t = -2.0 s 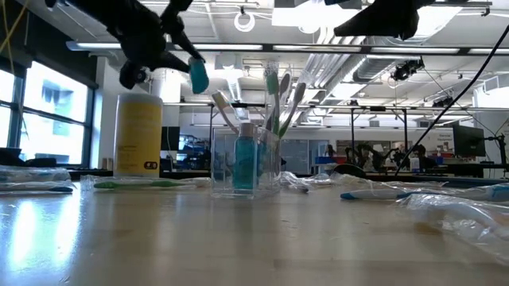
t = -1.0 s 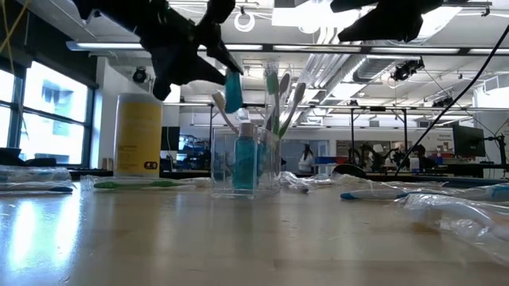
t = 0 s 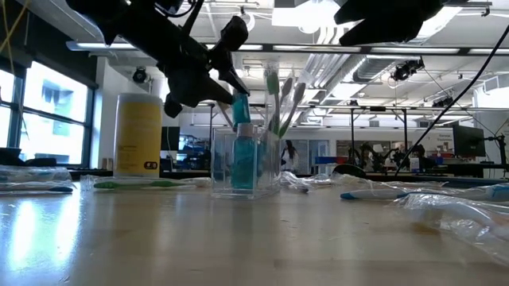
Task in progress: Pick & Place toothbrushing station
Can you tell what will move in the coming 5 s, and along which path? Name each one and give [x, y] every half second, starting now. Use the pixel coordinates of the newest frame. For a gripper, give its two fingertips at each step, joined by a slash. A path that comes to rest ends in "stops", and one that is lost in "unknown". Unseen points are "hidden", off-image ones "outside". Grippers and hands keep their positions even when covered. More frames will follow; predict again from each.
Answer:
small blue mouthwash bottle: [241, 113] [247, 128] [253, 144] [258, 156] stops
robot's left gripper: [248, 95]/[242, 102] [252, 114]/[244, 119] [261, 108]/[245, 119] [267, 84]/[251, 98] [251, 10]/[245, 31] outside/[246, 14] outside [363, 28]/[368, 34] [418, 93]/[430, 96] [406, 147]/[420, 156] [397, 172]/[412, 179]
robot's right gripper: [334, 23]/[340, 43] [334, 24]/[341, 43] [335, 27]/[341, 45] [336, 28]/[342, 46] outside/[366, 43] outside/[440, 99] outside outside outside outside outside

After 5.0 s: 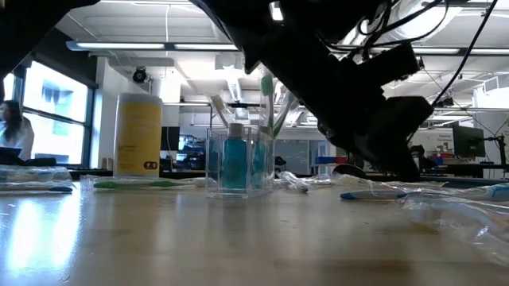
wrapped blue and white toothbrush: [429, 194] [422, 193] [425, 172] [340, 60] [285, 9] [204, 41] [251, 35] [275, 42] [263, 71] [262, 72] [280, 93]
robot's left gripper: [397, 172]/[412, 179] [373, 197]/[385, 204] [398, 164]/[398, 164] [315, 47]/[315, 47] outside [187, 31]/[187, 31] outside [268, 46]/[268, 46] [245, 84]/[245, 84] [239, 85]/[239, 85] [259, 106]/[259, 106]

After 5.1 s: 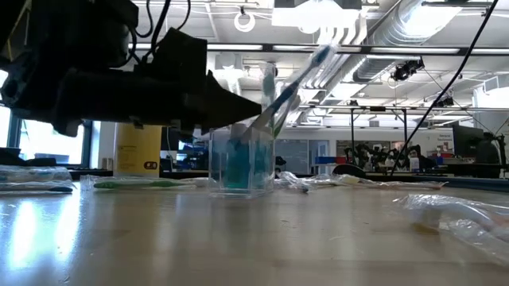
wrapped blue and white toothbrush: [284, 97] [282, 101] [281, 119] [281, 123] [281, 123] [281, 123] [281, 123] [281, 124] [282, 122] [278, 112] [275, 101]
robot's left gripper: [259, 111]/[259, 111] [259, 116]/[259, 116] [257, 120]/[259, 118] [254, 124]/[262, 115] [255, 106]/[262, 99] [240, 19]/[247, 8] outside outside [205, 4]/outside [205, 7]/outside [204, 13]/[204, 3]
robot's right gripper: outside outside outside outside outside [396, 118]/[401, 121] [329, 115]/[338, 123] [303, 99]/[310, 112] [297, 99]/[301, 112] [299, 99]/[299, 100] [293, 64]/[292, 65]

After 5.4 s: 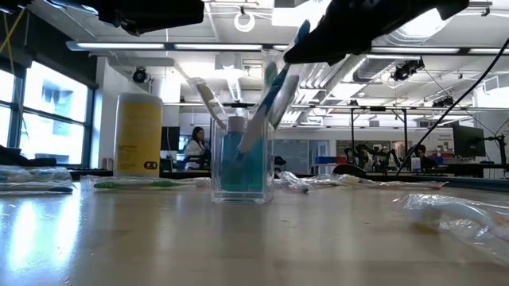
wrapped blue and white toothbrush: [272, 93] [261, 100] [248, 108] [250, 112] [263, 113] [272, 110] stops
robot's left gripper: [203, 14]/[204, 5] [203, 18]/[204, 9] [202, 20]/[204, 12] [200, 28]/[201, 23] [200, 30]/[201, 25] [198, 37]/[198, 34] stops
robot's right gripper: [285, 60]/[285, 60] [285, 53]/[285, 54] [256, 79]/[256, 79] [243, 86]/[243, 87] [239, 56]/[237, 57] outside [504, 74]/[503, 82] outside outside outside outside

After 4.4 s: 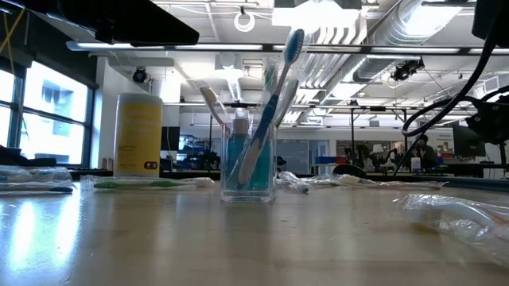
small blue mouthwash bottle: [261, 157] [261, 157] [261, 157] [261, 157] [261, 157] [249, 157] [246, 157] stops
clear plastic organizer: [248, 162] [248, 162] [248, 162] [248, 162] [248, 162] [239, 162] [236, 162] stops
wrapped blue and white toothbrush: [270, 110] [270, 110] [270, 110] [270, 110] [270, 110] [255, 108] [251, 108] [251, 108] [249, 106] stops
small blue mouthwash bottle: hidden hidden hidden [406, 98] [319, 79] [273, 93] [264, 96] [259, 107] [256, 127] [256, 151] [255, 156]
small blue mouthwash bottle: [239, 156] [239, 156] [239, 156] [239, 156] [239, 156] [230, 156] [227, 156] stops
robot's left gripper: [198, 38]/[198, 35] [197, 39]/[198, 37] [198, 36]/[199, 33] [198, 37]/[199, 33] [191, 59]/[192, 55] [189, 65]/[186, 57] [188, 66]/[184, 58] [187, 68]/[184, 59] [187, 69]/[183, 60] [187, 68]/[184, 60] [190, 63]/[187, 55]
robot's right gripper: outside outside outside [370, 78]/[370, 78] [290, 46]/[290, 50] [253, 66]/[253, 69] [250, 61]/[250, 64] [242, 76]/[243, 78] [240, 94]/[241, 96] [243, 100]/[248, 105] [278, 39]/[272, 53]

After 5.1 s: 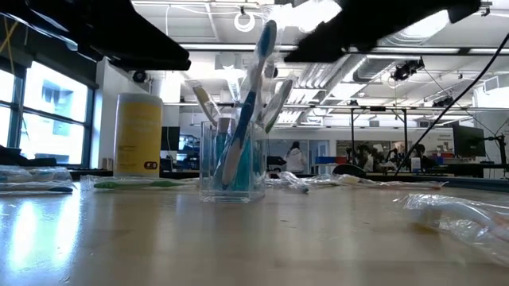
wrapped orange and white toothbrush: [390, 184] [390, 184] [390, 184] [390, 184] [391, 183] [400, 172] [409, 87] [398, 26] [382, 6] [365, 10] [349, 14]
robot's left gripper: [190, 63]/[187, 55] [195, 68]/[195, 61] [205, 82]/[205, 73] [205, 82]/[204, 73] [206, 80]/[205, 71] [208, 70]/[204, 55] [220, 33]/[216, 17] outside outside outside outside
robot's right gripper: [296, 49]/[284, 62] [348, 138]/[350, 128] [357, 160]/[365, 150] [368, 189]/[372, 178] [371, 194]/[371, 189] [385, 185]/[385, 185] [376, 89]/[376, 89] outside outside outside outside

